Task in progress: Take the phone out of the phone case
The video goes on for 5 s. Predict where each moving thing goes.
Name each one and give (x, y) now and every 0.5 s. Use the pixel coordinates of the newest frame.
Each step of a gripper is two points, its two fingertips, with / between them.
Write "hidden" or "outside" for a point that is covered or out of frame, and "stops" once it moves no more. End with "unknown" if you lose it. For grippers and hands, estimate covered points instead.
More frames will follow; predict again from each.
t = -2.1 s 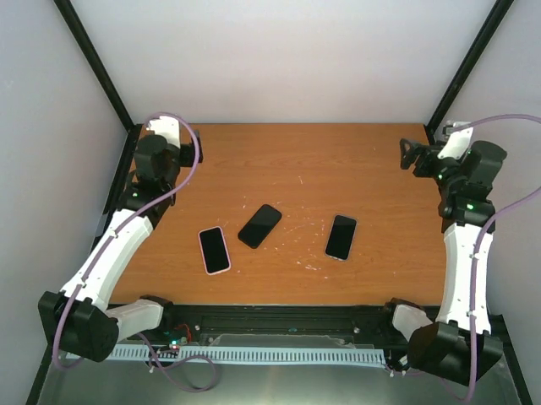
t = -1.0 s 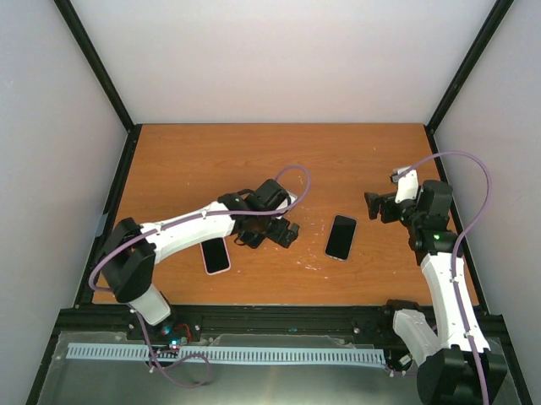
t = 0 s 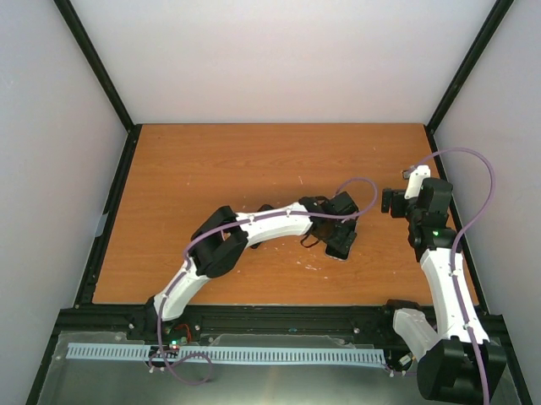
blue phone with black screen: (341, 237) (343, 238) (343, 237) (341, 237) (338, 235) (344, 237) (354, 242) (363, 246) stops
clear phone case with white ring: (341, 237) (343, 238) (343, 237) (341, 237) (338, 235) (344, 237) (354, 242) (363, 246) stops
robot's left gripper: (323, 232)/(349, 246) (325, 238)/(351, 254) (327, 241)/(352, 258) (309, 242)/(334, 259) (304, 233)/(328, 250) (319, 234)/(340, 252) (351, 257)/(366, 279) (319, 221)/(339, 242) (299, 220)/(324, 232) stops
robot's right gripper: (387, 190)/(423, 189) (387, 190)/(423, 189) (388, 189)/(425, 188) (389, 188)/(426, 188) (397, 187)/(434, 187) (388, 206)/(422, 200) (392, 212)/(425, 206) (378, 230)/(402, 216) (359, 259)/(382, 241) stops

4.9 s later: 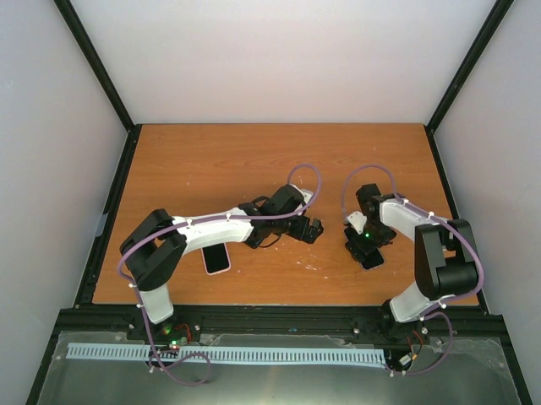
blue phone with black screen: (363, 246) (369, 241) (369, 236) (359, 224) (348, 211) (343, 205) (344, 205) (340, 203) (329, 201) (318, 205) (317, 205)
clear phone case with white ring: (363, 246) (369, 241) (369, 236) (359, 224) (348, 211) (343, 205) (344, 205) (340, 203) (329, 201) (318, 205) (317, 205)
robot's left gripper: (297, 220)/(322, 231) (296, 220)/(321, 231) (294, 222)/(319, 233) (284, 215)/(311, 222) (302, 189)/(321, 192) (329, 192)/(342, 194) (337, 194)/(344, 195) (340, 195)/(342, 195) (317, 181)/(319, 182) (314, 198)/(314, 200) (315, 199)/(314, 204)
robot's right gripper: (355, 259)/(378, 242) (363, 252)/(384, 238) (362, 252)/(383, 239) (359, 248)/(378, 237) (343, 222)/(361, 211) (334, 219)/(352, 210) (336, 220)/(353, 210) (336, 219)/(356, 207) (332, 214)/(349, 194) (328, 225)/(331, 214) (326, 221)/(326, 219)

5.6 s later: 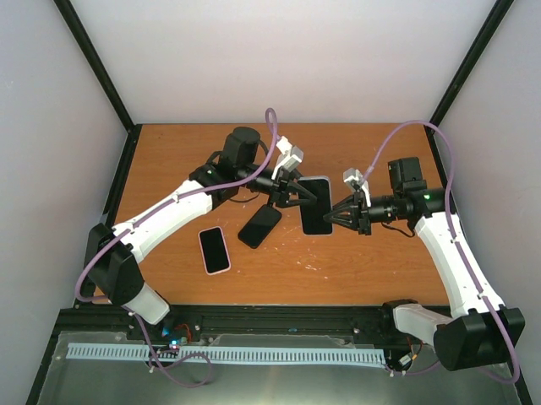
blue phone with black screen: (315, 206) (317, 204) (317, 201) (316, 201) (314, 205) (312, 208) (310, 207) (309, 206) (308, 203) (307, 197) (306, 194)
clear phone case with white ring: (315, 206) (317, 204) (317, 201) (316, 201) (314, 205) (312, 208) (310, 207) (309, 206) (308, 203) (307, 197) (306, 194)
robot's left gripper: (317, 194)/(316, 201) (318, 198)/(318, 199) (315, 191)/(314, 192) (316, 194)/(315, 195) (314, 197)/(313, 198) (312, 200)/(311, 201) (312, 198)/(311, 198) (312, 199)/(311, 199) (312, 198)/(310, 199) (310, 191)/(309, 191) (307, 186)/(306, 187)
robot's right gripper: (324, 217)/(325, 215) (326, 215)/(326, 213) (328, 233)/(329, 216) (328, 242)/(327, 229) (325, 240)/(324, 230) (319, 245)/(317, 239) (317, 242)/(316, 236) (318, 244)/(316, 237) (319, 241)/(317, 234) (316, 227)/(316, 222) (313, 203)/(315, 196)

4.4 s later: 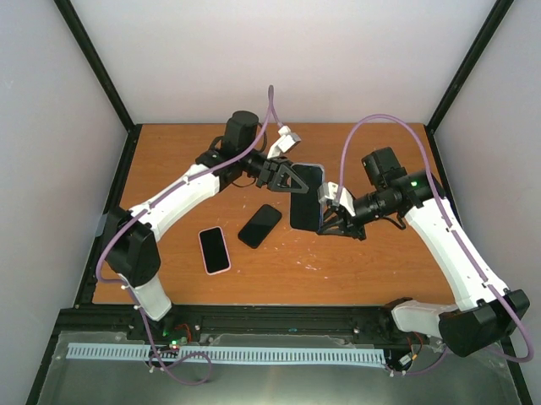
blue phone with black screen: (307, 197) (306, 195) (306, 192) (310, 189) (320, 188) (330, 186) (337, 185) (339, 184) (338, 185) (337, 185) (340, 181)
clear phone case with white ring: (307, 197) (306, 195) (306, 192) (310, 189) (320, 188) (330, 186) (337, 185) (339, 184) (339, 185) (338, 185) (341, 182)
robot's left gripper: (310, 192)/(309, 193) (307, 185)/(306, 186) (306, 188)/(305, 189) (308, 177)/(312, 183) (315, 184)/(332, 196) (317, 194)/(334, 206) (326, 196)/(343, 209) (327, 195)/(343, 209) (326, 193)/(340, 206) (322, 194)/(335, 208) (330, 194)/(337, 202)
robot's right gripper: (317, 230)/(317, 225) (314, 210)/(316, 204) (310, 196)/(311, 193) (319, 193)/(319, 192) (339, 190)/(340, 190) (339, 194)/(341, 194) (340, 194)/(341, 195) (343, 193)/(344, 194) (342, 193)/(343, 194) (339, 195)/(340, 196) (342, 191)/(343, 192)

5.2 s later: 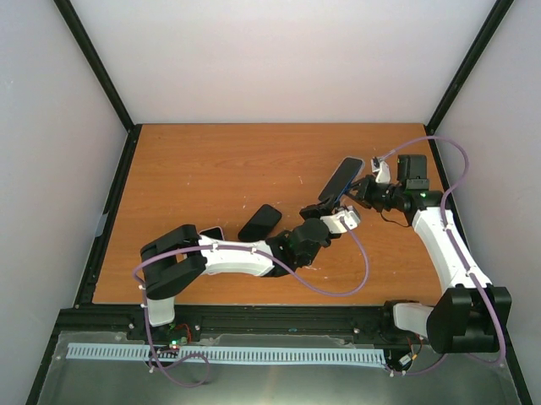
blue phone with black screen: (341, 180) (343, 178) (345, 177) (302, 153) (292, 159) (290, 170) (289, 182) (302, 184) (314, 182) (314, 173) (313, 165)
clear phone case with white ring: (342, 181) (345, 182) (347, 183) (349, 188) (352, 191) (355, 193) stops
robot's left gripper: (332, 194)/(335, 199) (331, 192)/(333, 193) (324, 191)/(326, 193) (282, 166)/(285, 167) (277, 177)/(280, 178) (276, 190)/(278, 191) (278, 199)/(280, 200) (294, 197)/(296, 198) (308, 194)/(310, 195) (310, 186)/(312, 187) (314, 184)/(315, 185)
robot's right gripper: (343, 191)/(344, 191) (344, 189)/(345, 190) (343, 192)/(344, 193) (351, 198)/(352, 198) (362, 186)/(363, 186) (365, 196)/(366, 196) (363, 196)/(377, 198) (333, 172)/(347, 173) (317, 177)/(329, 179) (309, 173)/(316, 175) (310, 174)/(312, 175)

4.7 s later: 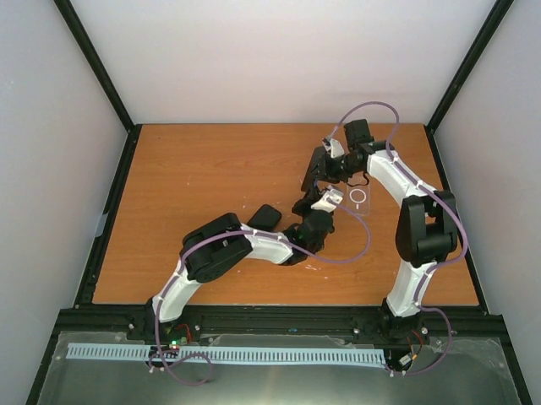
blue phone with black screen: (313, 170) (313, 162) (322, 152) (318, 175) (309, 189) (306, 194) stops
clear phone case with white ring: (358, 195) (358, 195) (358, 195) (358, 195) (358, 195) (358, 195) (358, 195) (365, 194) (374, 192) stops
robot's left gripper: (312, 185)/(313, 186) (313, 182)/(316, 183) (297, 190)/(317, 201) (271, 216)/(293, 229) (251, 222)/(275, 232) (251, 225)/(276, 234) (251, 227)/(276, 236) (253, 227)/(278, 236) (253, 224)/(282, 233) (251, 198)/(279, 206) (256, 209)/(280, 223)
robot's right gripper: (307, 176)/(312, 177) (311, 171)/(312, 172) (318, 162)/(319, 162) (319, 182)/(320, 182) (307, 199)/(308, 199) (304, 201)/(306, 202) (306, 199)/(313, 202) (332, 197)/(344, 201) (347, 194)/(358, 198) (349, 192)/(365, 189) (342, 205)/(357, 199)

